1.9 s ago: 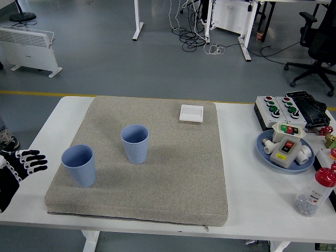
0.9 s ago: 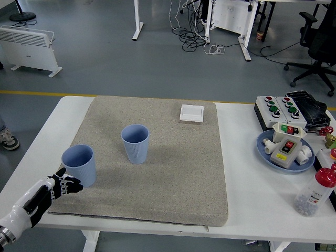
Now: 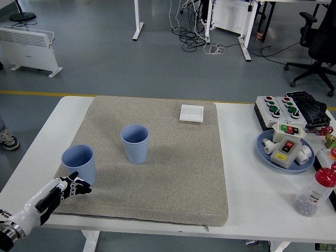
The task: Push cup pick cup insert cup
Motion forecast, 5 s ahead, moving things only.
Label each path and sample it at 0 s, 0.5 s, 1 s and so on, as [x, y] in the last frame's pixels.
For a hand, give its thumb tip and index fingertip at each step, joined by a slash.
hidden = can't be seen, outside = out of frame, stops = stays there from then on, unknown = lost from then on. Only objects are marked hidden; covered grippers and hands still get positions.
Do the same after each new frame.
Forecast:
blue ribbed cup: [80, 165] [80, 164] [81, 162] [82, 158] [84, 152] [86, 148] [87, 145] [89, 141] [91, 138] [93, 133] [94, 129]
black and white robot hand: [77, 173]/[89, 185] [80, 167]/[91, 180] [85, 167]/[94, 179] [86, 164]/[94, 176] [91, 158]/[98, 170] [96, 155]/[101, 166] [97, 151]/[101, 162] [100, 147]/[104, 159] [104, 144]/[107, 155] [108, 139]/[110, 150] [109, 133]/[110, 144]

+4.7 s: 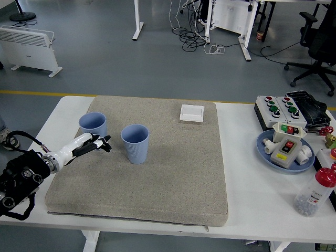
blue ribbed cup: [135, 143] [135, 143] [135, 143] [135, 143] [135, 143] [135, 143] [135, 143] [136, 143] [137, 139] [131, 118] [107, 84]
black and white robot hand: [110, 137]/[111, 148] [108, 130]/[110, 141] [104, 128]/[108, 138] [113, 106]/[123, 103] [146, 132]/[150, 104] [148, 146]/[150, 115] [142, 147]/[146, 118] [139, 148]/[144, 123] [140, 144]/[145, 119] [135, 123]/[138, 96] [113, 89]/[113, 61]

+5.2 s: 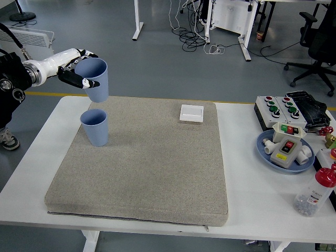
blue ribbed cup: [93, 79] [87, 93] [88, 103] [90, 110] [93, 120] [94, 123] stops
black and white robot hand: [99, 84]/[98, 57] [93, 96]/[90, 70] [94, 106]/[91, 81] [96, 109]/[93, 86] [99, 106]/[91, 84] [102, 92]/[94, 70] [89, 48]/[92, 41] [30, 50]/[54, 55] [9, 99]/[35, 96] [9, 118]/[35, 114] [4, 122]/[29, 116]

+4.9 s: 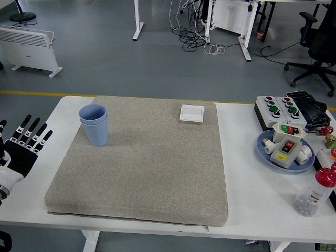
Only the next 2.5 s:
black and white robot hand: [5, 121]/[30, 115] [1, 124]/[26, 117] [1, 128]/[26, 121] [4, 129]/[29, 123] stops

